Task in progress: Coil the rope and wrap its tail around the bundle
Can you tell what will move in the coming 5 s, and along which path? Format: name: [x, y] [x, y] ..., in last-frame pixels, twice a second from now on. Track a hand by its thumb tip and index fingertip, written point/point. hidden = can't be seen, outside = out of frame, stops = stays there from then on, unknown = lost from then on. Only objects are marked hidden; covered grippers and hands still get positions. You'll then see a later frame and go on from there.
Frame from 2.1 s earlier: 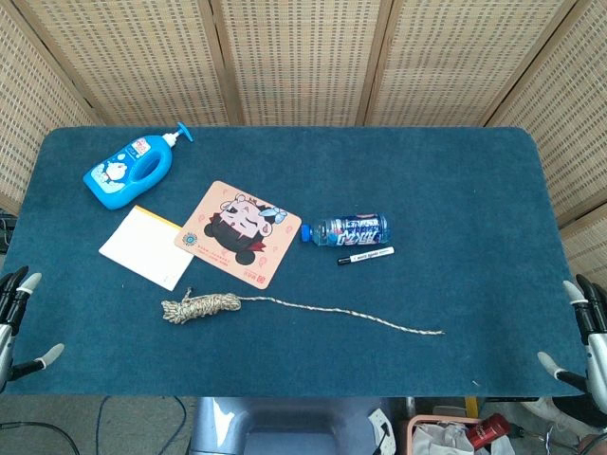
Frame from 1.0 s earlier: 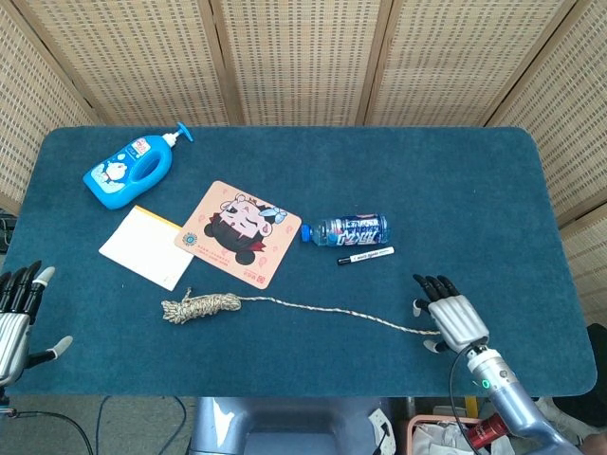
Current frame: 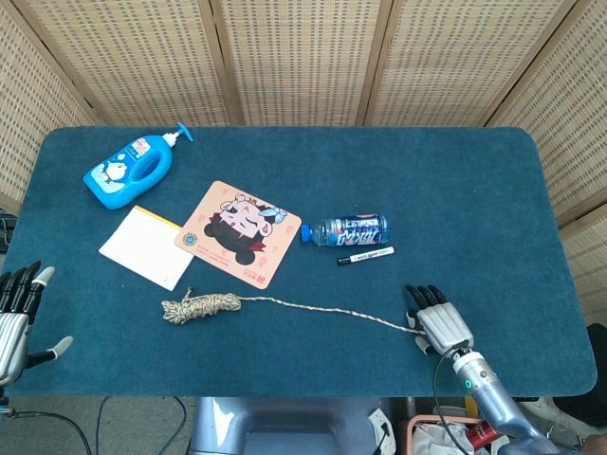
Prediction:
beige braided rope bundle: [228, 304] [228, 304] [228, 304] [228, 304] [228, 304] [228, 304] [228, 304] [229, 303] [230, 301] [243, 268] [266, 231]
left robot hand: [71, 337]/[52, 268] [74, 339]/[57, 270] [74, 339]/[56, 270] [92, 338]/[79, 269] [137, 329]/[133, 263] [173, 326]/[177, 270] [185, 323]/[192, 284] [187, 318]/[193, 285] [189, 315]/[193, 287] [205, 278]/[208, 251] [232, 237]/[237, 211]
right robot hand: [416, 337]/[413, 326] [416, 334]/[414, 327] [416, 333]/[415, 328] [416, 328]/[416, 324] [416, 329]/[416, 324] [417, 328]/[417, 323] [417, 328]/[417, 323] [417, 328]/[417, 323] [417, 327]/[418, 322] [401, 333]/[400, 328] [378, 335]/[375, 329]

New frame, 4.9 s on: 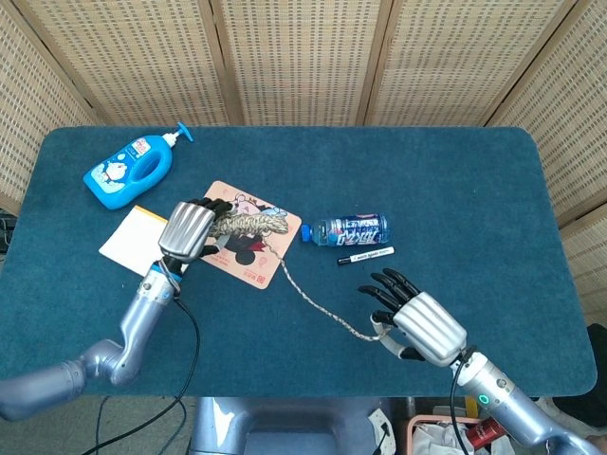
beige braided rope bundle: [262, 230] [294, 232] [299, 235] [307, 248] [317, 265] [314, 274] [306, 280] [307, 255] [306, 219] [304, 198] [304, 196]
left robot hand: [228, 237]/[230, 210] [263, 237]/[276, 212] [276, 239]/[287, 216] [293, 253]/[301, 233] [299, 270]/[312, 250] [290, 280]/[302, 260] [278, 287]/[290, 263] [284, 268]/[290, 242] [288, 237]/[287, 210] [286, 216]/[284, 190] [286, 212]/[284, 186]
right robot hand: [381, 338]/[378, 333] [354, 313]/[350, 308] [323, 274]/[321, 267] [300, 227]/[301, 219] [300, 189]/[301, 181] [346, 156]/[348, 150] [378, 162]/[381, 157] [390, 189]/[393, 184] [392, 226]/[395, 220] [393, 264]/[395, 258] [391, 280]/[391, 275]

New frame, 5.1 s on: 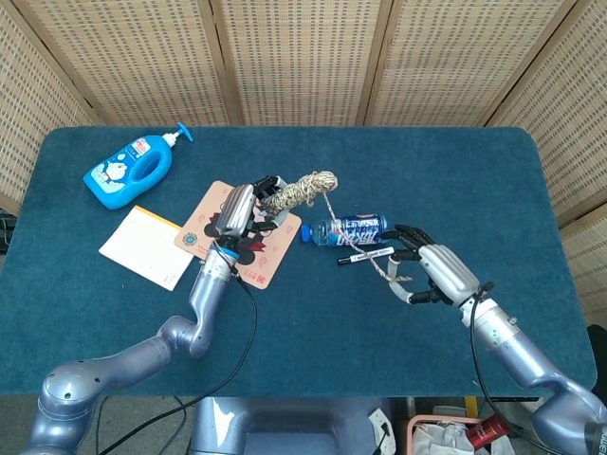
beige braided rope bundle: [304, 195] [308, 204] [314, 230] [316, 246] [319, 261] [319, 264] [320, 263] [324, 265] [328, 276] [325, 281] [326, 282]
left robot hand: [286, 211]/[285, 186] [290, 218]/[288, 193] [298, 242]/[301, 217] [300, 255]/[304, 233] [300, 271]/[308, 249] [298, 276]/[306, 253] [299, 275]/[306, 252] [306, 277]/[314, 254] [310, 286]/[318, 264] stops
right robot hand: [391, 282]/[391, 277] [363, 282]/[363, 275] [321, 246]/[322, 239] [306, 216]/[307, 209] [326, 189]/[328, 182] [344, 184]/[347, 178] [344, 180]/[346, 174] [314, 189]/[317, 183] [315, 174]/[317, 169] [340, 174]/[342, 170] [336, 215]/[345, 185]

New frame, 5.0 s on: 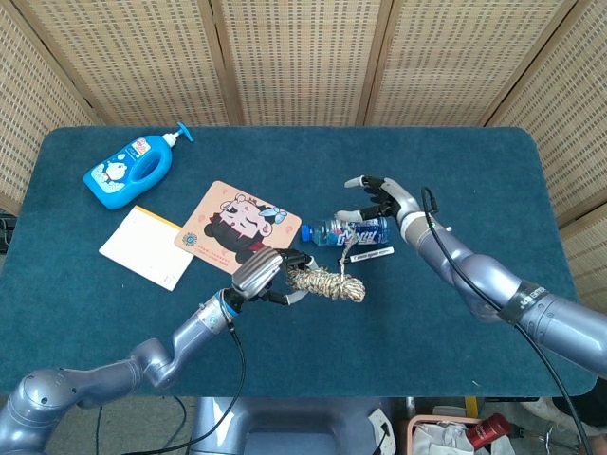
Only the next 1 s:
beige braided rope bundle: [326, 282] [321, 271] [308, 261]
left robot hand: [308, 290]/[316, 267] [303, 279]/[310, 256] [289, 270]/[295, 245]
right robot hand: [336, 215]/[345, 185] [357, 204]/[378, 152] [405, 213]/[423, 148]

